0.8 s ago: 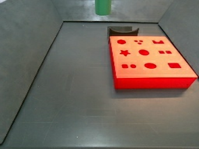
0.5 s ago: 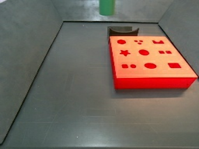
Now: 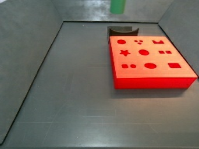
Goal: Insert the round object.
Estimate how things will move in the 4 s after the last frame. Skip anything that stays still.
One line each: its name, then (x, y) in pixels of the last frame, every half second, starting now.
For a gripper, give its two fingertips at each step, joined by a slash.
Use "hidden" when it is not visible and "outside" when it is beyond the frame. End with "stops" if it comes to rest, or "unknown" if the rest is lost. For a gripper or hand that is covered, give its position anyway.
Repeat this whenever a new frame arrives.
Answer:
green cylinder peg: (118, 2) (128, 5) (138, 7) (143, 15) (148, 23) (152, 30) (150, 34) (148, 37) (147, 40)
robot gripper: outside outside outside outside outside (147, 27)/(160, 26) (145, 32)/(158, 31) (143, 35)/(156, 34) (141, 37)/(154, 37)

